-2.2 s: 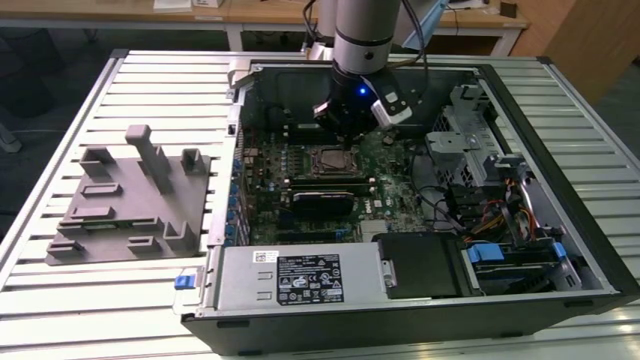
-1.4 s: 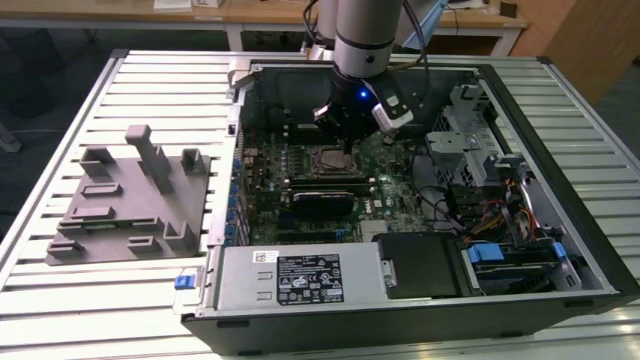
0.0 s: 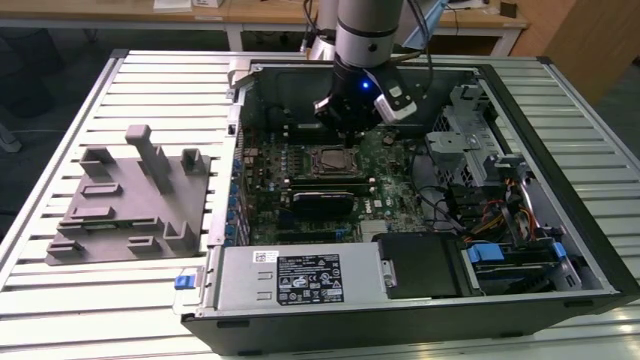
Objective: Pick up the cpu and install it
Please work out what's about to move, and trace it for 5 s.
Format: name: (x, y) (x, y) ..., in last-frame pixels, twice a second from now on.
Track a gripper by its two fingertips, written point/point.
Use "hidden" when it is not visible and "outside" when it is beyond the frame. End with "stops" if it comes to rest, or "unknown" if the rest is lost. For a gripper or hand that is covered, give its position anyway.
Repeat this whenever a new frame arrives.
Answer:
gripper: (346, 150)/(346, 150) (347, 153)/(346, 153) (345, 155)/(345, 155) (345, 158)/(345, 158) (342, 159)/(341, 159) (339, 164)/(339, 164) (336, 166)/(336, 166) (333, 167)/(333, 167) stops

